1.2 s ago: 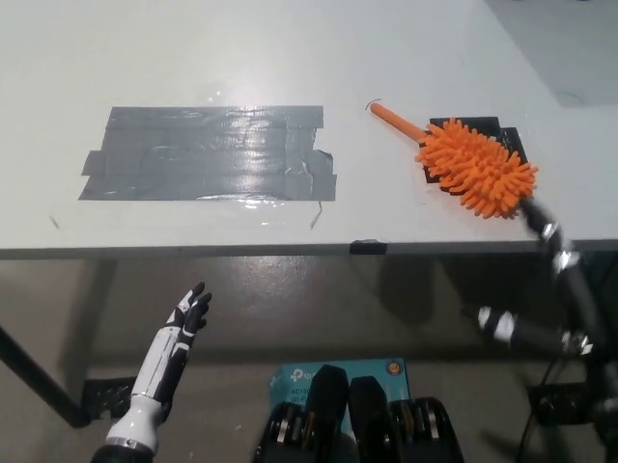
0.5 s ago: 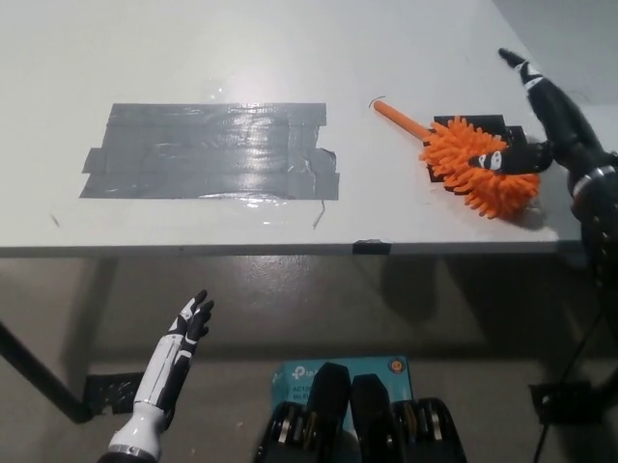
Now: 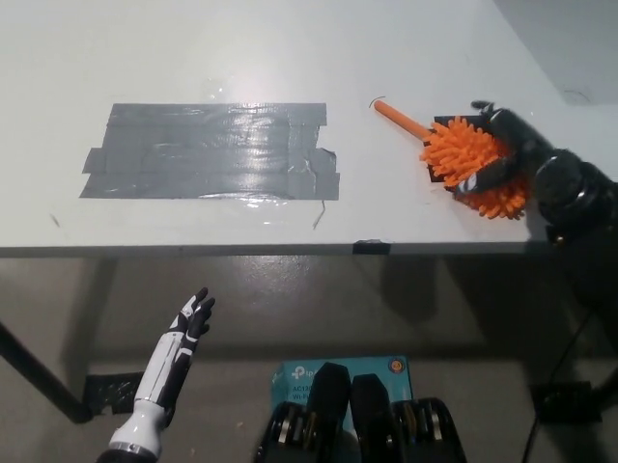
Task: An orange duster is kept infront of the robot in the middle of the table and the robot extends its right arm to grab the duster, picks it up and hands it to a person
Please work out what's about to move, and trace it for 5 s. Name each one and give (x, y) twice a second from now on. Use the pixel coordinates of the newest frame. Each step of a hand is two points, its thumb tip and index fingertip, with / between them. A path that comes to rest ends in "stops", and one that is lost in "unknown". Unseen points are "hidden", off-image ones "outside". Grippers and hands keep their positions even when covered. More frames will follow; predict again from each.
orange duster: (467, 161) (467, 161) (469, 150) (480, 140) (500, 140) (511, 149) (470, 149) (442, 137) (431, 129) (425, 128) hidden
left robot hand: (210, 313)/(206, 288) (210, 309)/(207, 286) (210, 303)/(208, 280) (210, 293)/(207, 270) (210, 290)/(207, 267) (210, 292)/(207, 269) (210, 292)/(207, 270) (210, 290)/(207, 267) (210, 283)/(207, 260) stops
right robot hand: (455, 191)/(473, 104) (436, 200)/(468, 123) (466, 172)/(473, 112) (473, 162)/(484, 113) (487, 151)/(503, 120) (498, 141)/(514, 132) (460, 133)/(479, 125) (435, 120)/(455, 115) (425, 112)/(442, 106) (416, 107)/(423, 96) (424, 109)/(409, 83)
human hand: outside outside outside outside outside outside outside outside (442, 37)/(400, 64) (433, 74)/(410, 82) outside

